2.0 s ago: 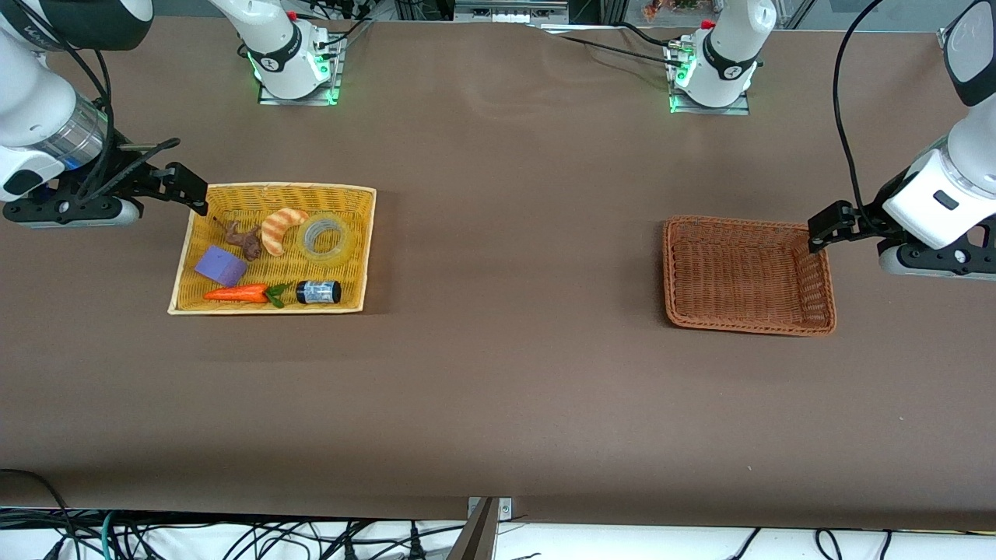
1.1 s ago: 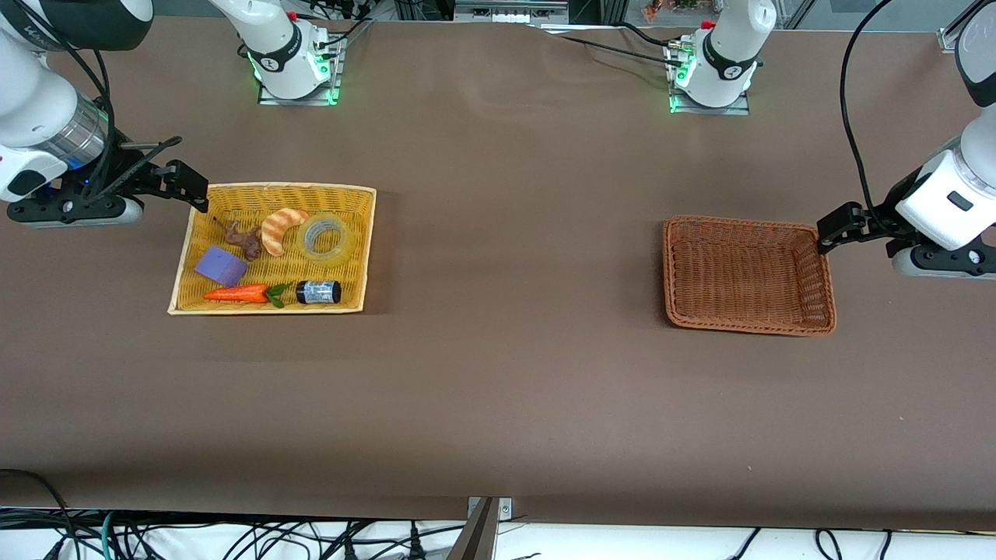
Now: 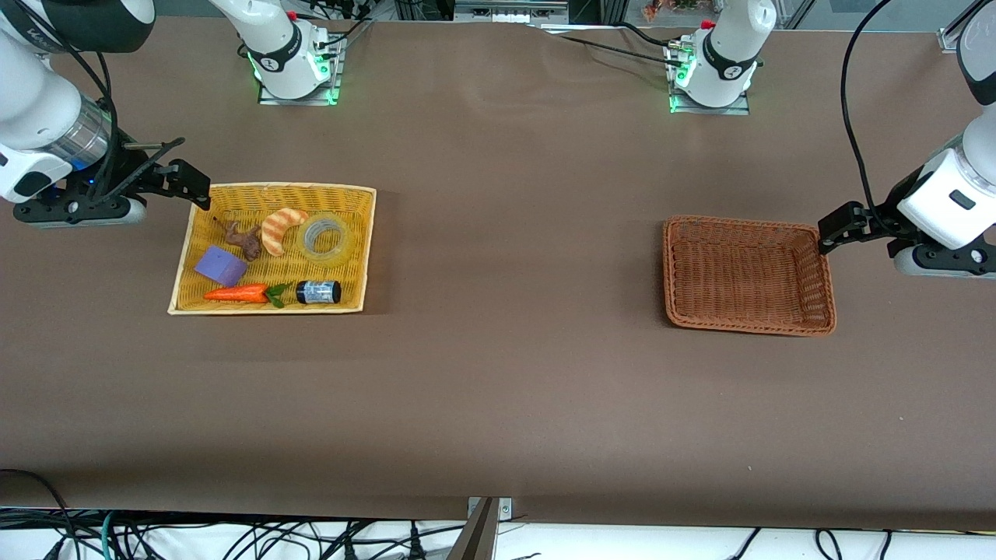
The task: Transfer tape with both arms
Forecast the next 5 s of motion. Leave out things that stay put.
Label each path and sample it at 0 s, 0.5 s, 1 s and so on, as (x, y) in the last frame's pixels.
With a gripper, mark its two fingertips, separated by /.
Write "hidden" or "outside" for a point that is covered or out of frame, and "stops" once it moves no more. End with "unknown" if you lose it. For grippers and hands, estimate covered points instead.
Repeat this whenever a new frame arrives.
yellow tape roll: (324, 238) (324, 238) (324, 238) (324, 238) (324, 238) (324, 238) (323, 243) (327, 250) (403, 243) (504, 251) (540, 261)
robot's right gripper: (147, 208)/(205, 205) (149, 208)/(207, 205) (161, 216)/(217, 213) (217, 264)/(264, 260) (261, 256)/(302, 252) (272, 247)/(312, 243) (298, 249)/(321, 247) (294, 251)/(304, 250) (347, 241)/(358, 241) (483, 242)/(493, 244) (523, 250)/(531, 253)

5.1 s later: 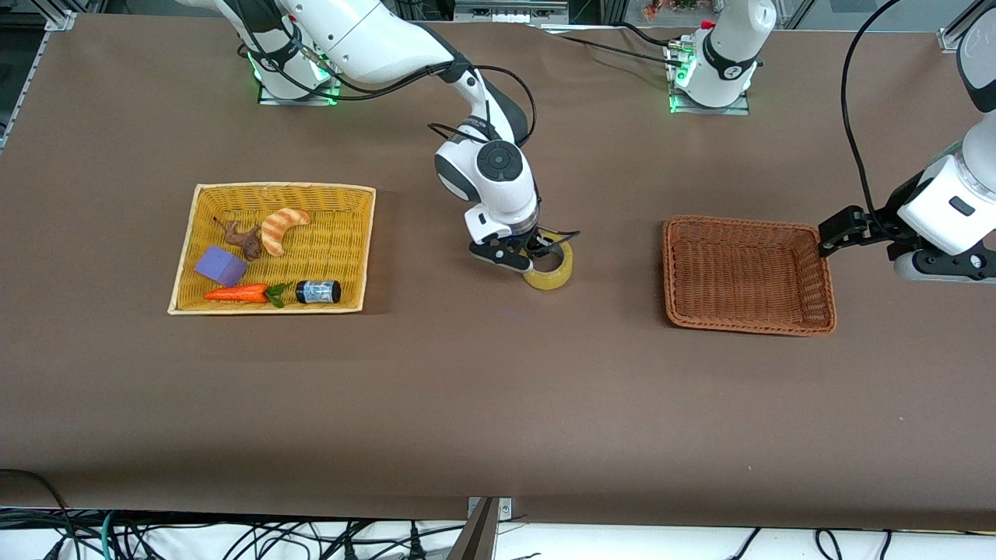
yellow tape roll: (545, 263) (545, 263) (545, 263) (545, 263) (545, 263) (545, 263) (546, 265) (615, 265) (718, 264) (733, 267) (726, 266)
robot's left gripper: (823, 250)/(887, 253) (823, 250)/(886, 252) (772, 236)/(829, 244) (654, 237)/(704, 249) (556, 250)/(600, 259) (545, 268)/(580, 276) (559, 271)/(569, 274) (602, 276)/(612, 278) (737, 268)/(748, 271) (746, 274)/(756, 278) (737, 271)/(753, 277)
robot's right gripper: (523, 252)/(531, 255) (502, 258)/(535, 270) (371, 262)/(418, 273) (197, 231)/(252, 231) (163, 231)/(219, 226) (169, 230)/(224, 225) stops

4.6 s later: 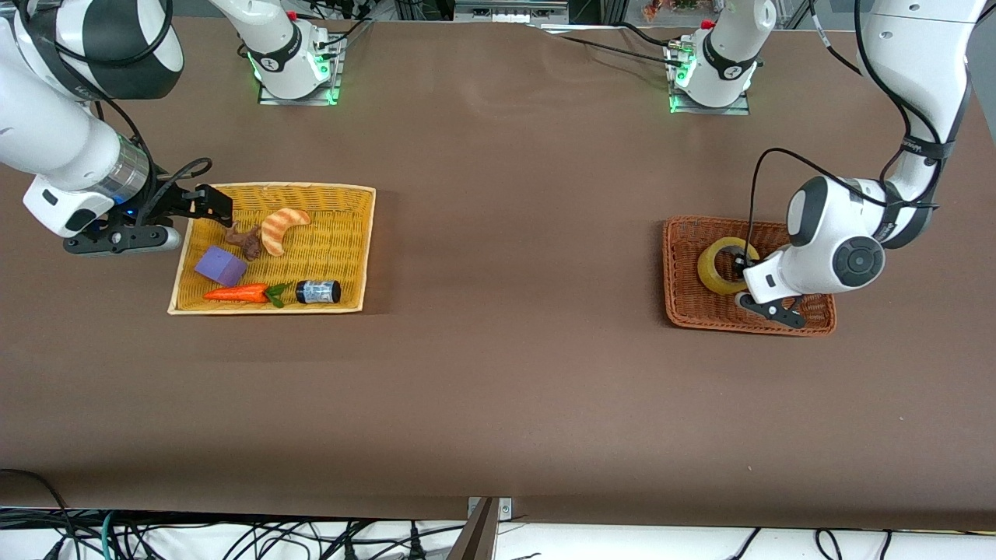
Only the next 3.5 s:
robot's left gripper: (741, 272)/(750, 276) (736, 270)/(757, 279) (780, 259)/(829, 279) (827, 225)/(888, 247) (831, 223)/(893, 225) (834, 196)/(896, 198) stops

